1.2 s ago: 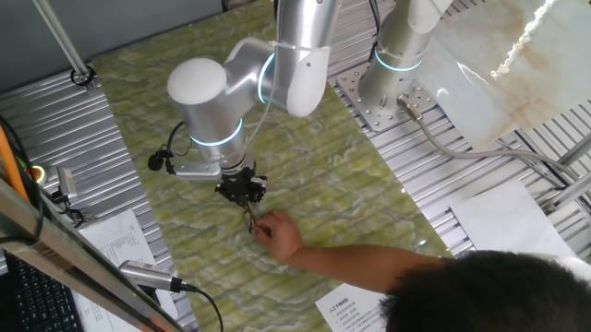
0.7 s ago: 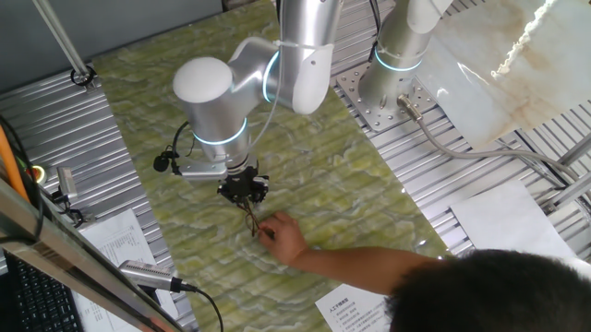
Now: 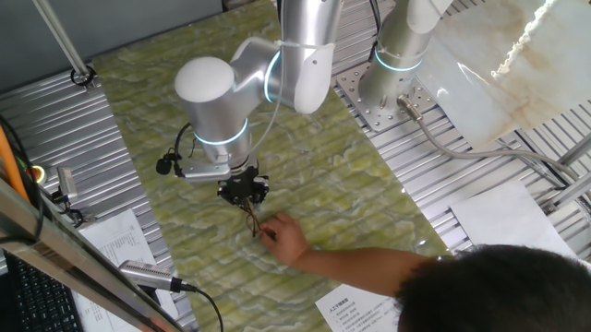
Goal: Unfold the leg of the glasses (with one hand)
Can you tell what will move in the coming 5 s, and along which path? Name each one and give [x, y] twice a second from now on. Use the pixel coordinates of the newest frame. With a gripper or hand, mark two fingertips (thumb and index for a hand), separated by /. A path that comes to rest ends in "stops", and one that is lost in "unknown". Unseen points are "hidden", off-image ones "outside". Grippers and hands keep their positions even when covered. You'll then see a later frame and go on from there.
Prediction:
brown-framed glasses: [253, 219] [252, 222] [249, 222] [245, 219] [239, 216] [237, 213] stops
human hand: [260, 235]/[260, 226] [262, 236]/[262, 228] [262, 236]/[262, 229] [262, 236]/[261, 229] [265, 237]/[264, 231] [377, 231]/[374, 219] [396, 235]/[397, 224] stops
gripper: [255, 207]/[247, 208] [252, 213]/[248, 213] [249, 212]/[248, 212] [246, 209]/[246, 209] [241, 205]/[241, 205] [239, 203]/[239, 203] [240, 201]/[239, 201] [239, 198]/[239, 199] [238, 199]/[238, 199] [239, 197]/[238, 197] [239, 194]/[239, 194]

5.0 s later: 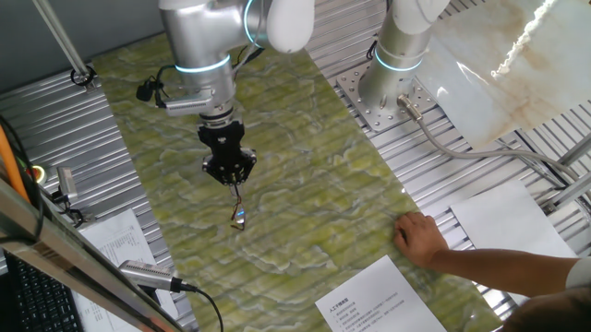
brown-framed glasses: [238, 208] [238, 208] [239, 207] [238, 205] [236, 196] stops
gripper: [239, 194]/[239, 194] [238, 196]/[238, 196] [239, 193]/[239, 193] [239, 192]/[239, 193] [241, 192]/[237, 193] [241, 190]/[233, 191] [227, 187]/[218, 188] [220, 182]/[211, 183] [214, 182]/[214, 182] [212, 178]/[212, 178] [215, 175]/[215, 175]

